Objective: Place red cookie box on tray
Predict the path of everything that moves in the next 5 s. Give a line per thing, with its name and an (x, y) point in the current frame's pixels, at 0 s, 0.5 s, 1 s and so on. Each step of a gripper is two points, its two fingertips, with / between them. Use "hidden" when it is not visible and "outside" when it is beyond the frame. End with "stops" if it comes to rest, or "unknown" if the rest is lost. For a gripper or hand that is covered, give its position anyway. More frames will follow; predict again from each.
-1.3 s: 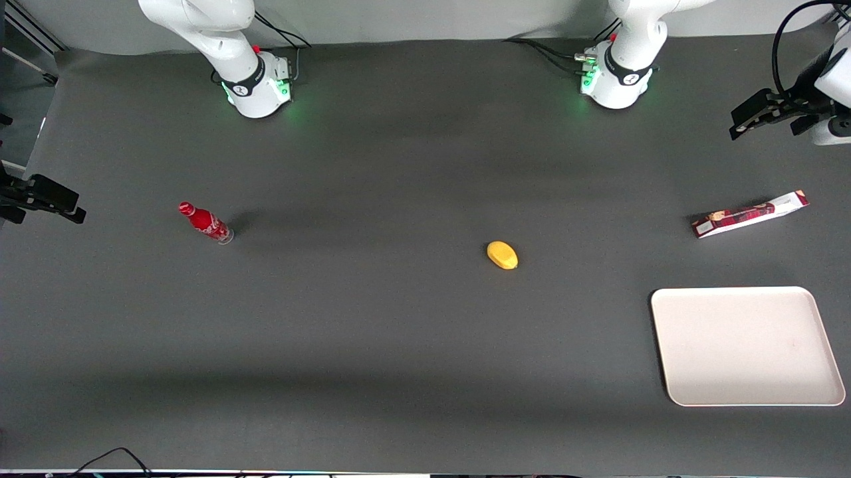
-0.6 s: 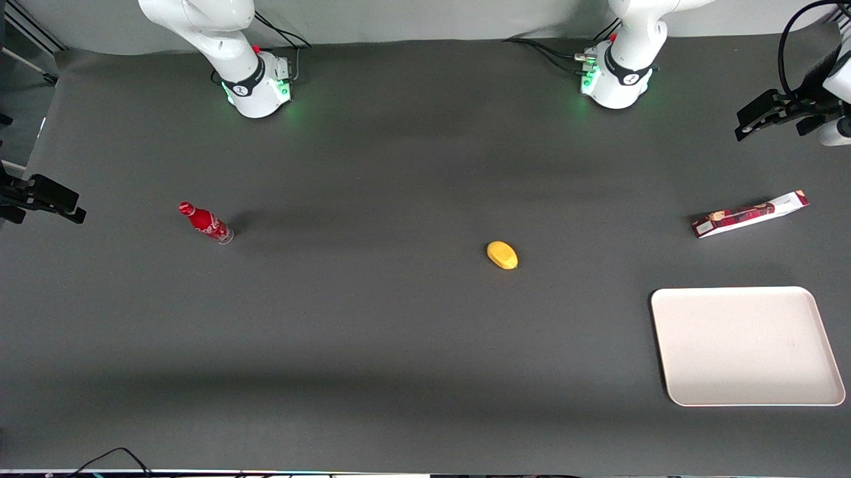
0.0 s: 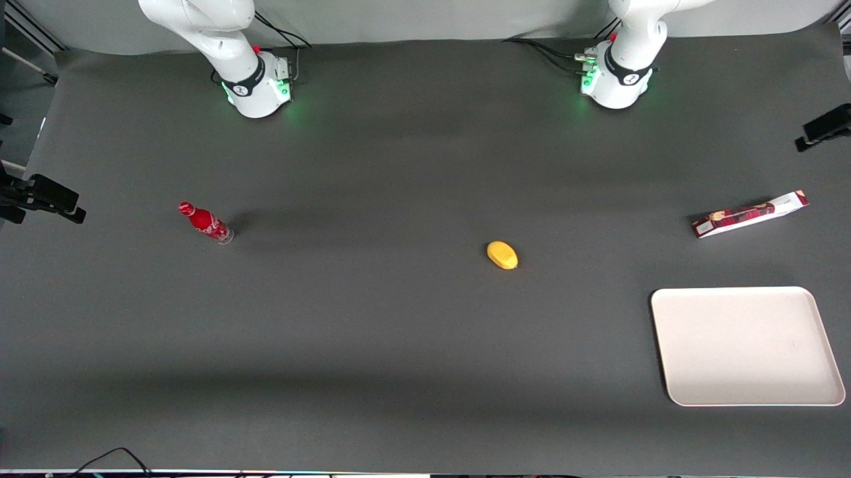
red cookie box: (750, 214) (750, 214) (750, 214) (750, 214) (749, 213) (748, 212) (772, 220) (831, 234) hidden (843, 331) (834, 346)
gripper: (798, 146)/outside outside (804, 198)/(828, 232) (768, 188)/(784, 220) (741, 192)/(758, 222) (728, 205)/(736, 218) (749, 216)/(750, 219) (838, 223)/(842, 226) outside outside (835, 353)/(839, 353)

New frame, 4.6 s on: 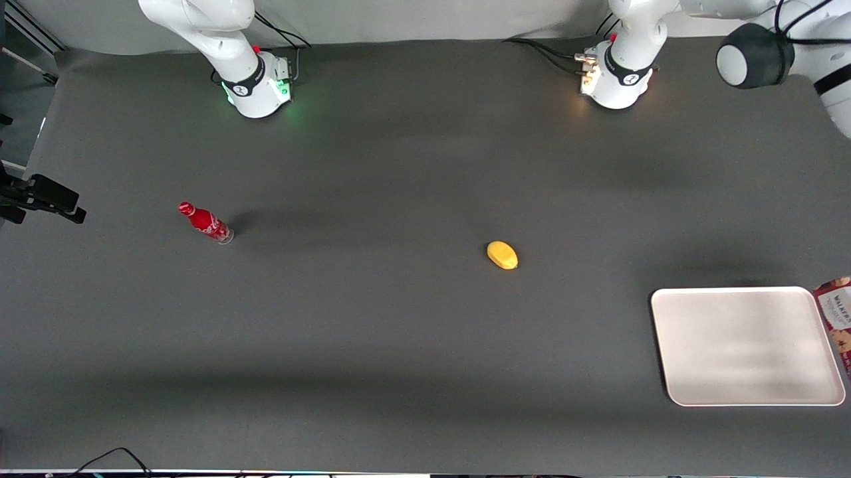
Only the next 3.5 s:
red cookie box: (843, 331) (832, 349) (827, 340) stops
gripper: outside (832, 352)/(837, 352) (820, 342)/(825, 342) (804, 339)/(842, 344) outside outside (794, 162)/(849, 161) (705, 157)/(755, 158)

